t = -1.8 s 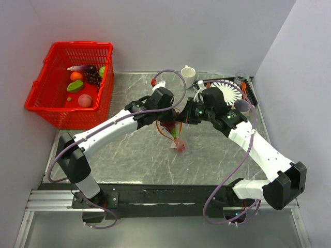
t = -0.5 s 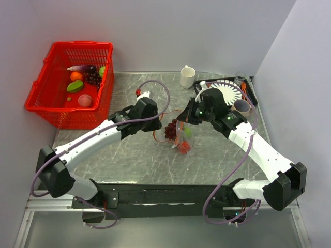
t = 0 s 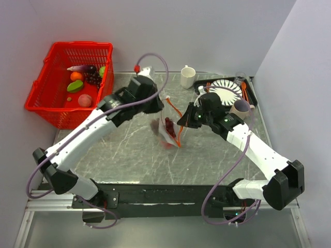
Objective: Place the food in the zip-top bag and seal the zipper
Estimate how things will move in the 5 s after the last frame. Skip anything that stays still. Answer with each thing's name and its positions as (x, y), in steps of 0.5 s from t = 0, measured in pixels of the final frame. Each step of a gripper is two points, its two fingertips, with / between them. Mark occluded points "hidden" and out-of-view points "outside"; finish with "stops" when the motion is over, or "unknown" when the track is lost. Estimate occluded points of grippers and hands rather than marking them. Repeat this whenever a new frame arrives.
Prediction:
clear zip-top bag with orange zipper: (168, 126) (176, 126) (175, 132) stops
bunch of dark red grapes: (169, 127) (177, 127) (171, 134) (171, 134) (170, 134) (170, 134) (170, 134) (170, 134) (170, 134) (171, 134) (172, 134)
round green fruit: (157, 126) (187, 131) stops
small red fruit: (167, 143) (192, 144) (189, 146) stops
pink peach: (85, 101) (85, 101) (85, 101) (85, 101) (85, 101) (85, 101) (83, 99) (84, 88) (121, 85) (162, 116) (170, 128)
robot's left gripper: (163, 106)/(163, 106) (158, 112)/(158, 112) (140, 105)/(157, 101) (66, 81)/(84, 69) (72, 98)/(86, 88) (76, 102)/(88, 92) (80, 104)/(88, 98) (73, 88)/(82, 78) (119, 87)/(127, 80) (164, 120)/(173, 117) (162, 118)/(179, 116)
robot's right gripper: (178, 123)/(178, 123) (181, 111)/(181, 111) (177, 120)/(177, 120) (175, 119)/(175, 119) (174, 119)/(174, 119) (175, 120)/(175, 120) (175, 119)/(175, 119) (175, 120)/(175, 120) (175, 120)/(175, 120) (176, 120)/(176, 120) (179, 118)/(179, 118)

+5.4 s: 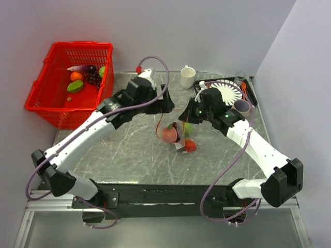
red-orange mango: hidden hidden hidden hidden hidden hidden hidden hidden hidden (125, 91) (150, 107)
robot's left gripper: (155, 106)/(173, 105) (78, 90)/(97, 80) (65, 100)/(82, 90) (64, 105)/(79, 96) (60, 114)/(75, 107) (58, 117)/(72, 113) (57, 121)/(67, 117) (65, 112)/(75, 107) (62, 91)/(73, 82) (94, 83)/(103, 75) (155, 109)/(161, 105)
robot's right gripper: (180, 118)/(180, 118) (179, 119)/(179, 119) (177, 121)/(177, 121) (178, 120)/(178, 120) (178, 121)/(178, 121) (177, 123)/(177, 123) (178, 124)/(178, 124) (178, 125)/(178, 125) (178, 122)/(178, 122) (179, 120)/(179, 120) (177, 114)/(177, 114)

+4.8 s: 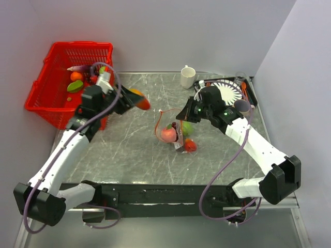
clear zip-top bag with orange zipper: (176, 131) (175, 129) (175, 129) (175, 129) (175, 129) (175, 129) (173, 128) (170, 125) (170, 124) (163, 129) (158, 132)
bunch of dark red grapes: (173, 133) (172, 135) (173, 136) (173, 136) (173, 136) (173, 136) (170, 134) (165, 128) (166, 127) (160, 133) (154, 136)
round green fruit: (187, 129) (184, 130) (183, 130) (184, 131) (184, 131) (184, 131) (180, 132) (176, 130) (180, 128) (171, 132) (167, 134)
small red fruit: (190, 146) (186, 146) (187, 146) (187, 146) (187, 146) (187, 146) (184, 146) (181, 144) (185, 141) (175, 147) (171, 149)
pink peach: (169, 134) (166, 133) (166, 132) (167, 132) (167, 132) (167, 132) (168, 132) (172, 128) (178, 125) (171, 133) (168, 136)
red-orange mango: (139, 99) (163, 115) (170, 124) (174, 124) (177, 123) (176, 123) (175, 122) (172, 118) (170, 117) (162, 122) (158, 124)
robot's left gripper: (136, 103)/(143, 97) (164, 117)/(172, 116) (163, 125)/(178, 124) (160, 121)/(172, 122) (157, 120)/(158, 120) (150, 125)/(162, 124) (156, 128)/(156, 128) (152, 111)/(152, 111) (151, 120)/(151, 120) (151, 124)/(151, 124) (143, 125)/(143, 125)
robot's right gripper: (177, 117)/(177, 117) (176, 113)/(176, 113) (177, 113)/(177, 113) (177, 113)/(177, 113) (177, 113)/(177, 113) (177, 114)/(177, 114) (177, 114)/(177, 114) (176, 116)/(176, 116) (175, 110)/(175, 110) (168, 116)/(171, 116) (165, 111)/(170, 111)

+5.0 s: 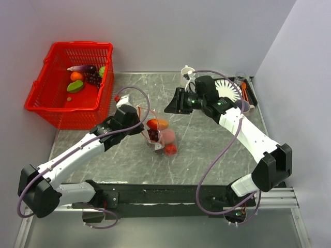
clear zip-top bag with orange zipper: (158, 132) (157, 132) (151, 136) (153, 136) (156, 134) (160, 135) (164, 135) stops
bunch of dark red grapes: (154, 136) (152, 136) (147, 138) (149, 138) (153, 136) (157, 134) (161, 134) stops
round green fruit: (167, 134) (166, 135) (159, 137) (160, 137) (164, 136) (169, 137) (173, 138) (173, 138) (175, 139) (176, 140) (179, 139)
small red fruit: (171, 149) (169, 149) (159, 157) (158, 157) (159, 156) (158, 155) (159, 154) (159, 154) (159, 154) (159, 154) (160, 151)
pink peach: (168, 136) (167, 136) (159, 145) (160, 145) (163, 145) (165, 145) stops
red-orange mango: (158, 125) (156, 125) (152, 130) (154, 130) (159, 129) (166, 128) (171, 130) (172, 130) (173, 130) (175, 131) (176, 131)
robot's left gripper: (142, 125)/(142, 125) (139, 124)/(139, 124) (137, 124)/(137, 124) (138, 123)/(138, 123) (151, 121)/(151, 121) (156, 118)/(156, 118) (160, 120)/(160, 120) (161, 120)/(161, 120) (163, 120)/(163, 120) (163, 121)/(163, 121) (159, 118)/(164, 123)
robot's right gripper: (165, 110)/(170, 111) (170, 113)/(170, 113) (156, 135)/(156, 135) (170, 109)/(170, 109) (173, 104)/(174, 103) (177, 100)/(185, 97) (175, 107)/(180, 102) (172, 110)/(177, 104) (169, 110)/(171, 104) (169, 108)/(170, 106) (171, 108)/(171, 108)

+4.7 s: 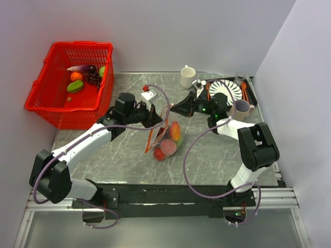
clear zip-top bag with orange zipper: (165, 135) (164, 133) (161, 139) (160, 144) (161, 146) (161, 146) (161, 145) (158, 144) (153, 145) (153, 151) (154, 150)
bunch of dark red grapes: (163, 134) (163, 133) (162, 137) (162, 142) (163, 144) (163, 143) (164, 143) (162, 142) (158, 140) (159, 148) (160, 147)
round green fruit: (177, 141) (180, 138) (180, 145) (180, 149) (180, 151) (181, 151) (182, 151) (179, 150) (174, 152) (175, 162) (175, 161)
small red fruit: (159, 153) (161, 149) (161, 153) (161, 159) (162, 162) (162, 161) (162, 161) (158, 159) (152, 158) (153, 166) (153, 165)
pink peach: (168, 147) (168, 145) (164, 151) (165, 157) (165, 159) (165, 159) (165, 159) (162, 157) (154, 157) (155, 165) (155, 164)
red-orange mango: (175, 131) (177, 130) (174, 138) (175, 142) (175, 144) (176, 144) (176, 144) (174, 144) (169, 146) (170, 153) (170, 153)
robot's left gripper: (162, 120)/(162, 120) (155, 110)/(162, 117) (154, 104)/(159, 114) (162, 113)/(164, 121) (165, 115)/(168, 123) (167, 117)/(167, 118) (168, 119)/(168, 119) (167, 120)/(167, 120) (163, 121)/(163, 121) (162, 124)/(162, 125) (162, 127)/(162, 127)
robot's right gripper: (170, 109)/(170, 108) (171, 108)/(171, 108) (164, 120)/(164, 120) (165, 124)/(165, 124) (165, 124)/(165, 124) (166, 124)/(166, 124) (166, 123)/(166, 123) (167, 128)/(172, 120) (168, 130)/(171, 120) (164, 134)/(165, 127) (163, 131)/(164, 127)

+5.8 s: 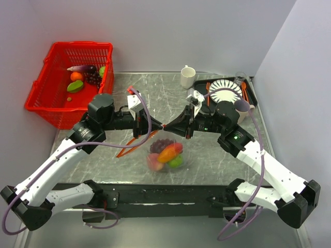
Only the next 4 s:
clear zip-top bag with orange zipper: (156, 149) (166, 138) (178, 129) (182, 127) (171, 128) (158, 123) (155, 119) stops
bunch of dark red grapes: (162, 146) (169, 137) (179, 130) (182, 128) (170, 130) (158, 125) (154, 124) stops
round green fruit: (175, 161) (184, 150) (195, 141) (197, 140) (184, 142) (169, 138) (167, 135) stops
small red fruit: (153, 163) (163, 155) (173, 149) (175, 147) (162, 147) (148, 138) stops
pink peach: (156, 162) (166, 154) (179, 146) (181, 143) (168, 143) (154, 136) (153, 131) stops
red-orange mango: (170, 152) (181, 141) (193, 132) (196, 130) (183, 132) (170, 129) (167, 123) stops
robot's left gripper: (162, 127)/(162, 127) (160, 129)/(160, 129) (155, 132)/(155, 132) (151, 131)/(151, 131) (139, 130)/(140, 130) (125, 118)/(126, 118) (114, 110)/(133, 109) (110, 112)/(128, 111) (110, 112)/(128, 113)
robot's right gripper: (164, 127)/(164, 127) (176, 116)/(176, 116) (198, 101)/(198, 101) (204, 101)/(204, 101) (189, 103)/(189, 103) (179, 103)/(181, 103) (177, 98)/(189, 97) (188, 103)/(203, 102) (197, 112)/(212, 113)

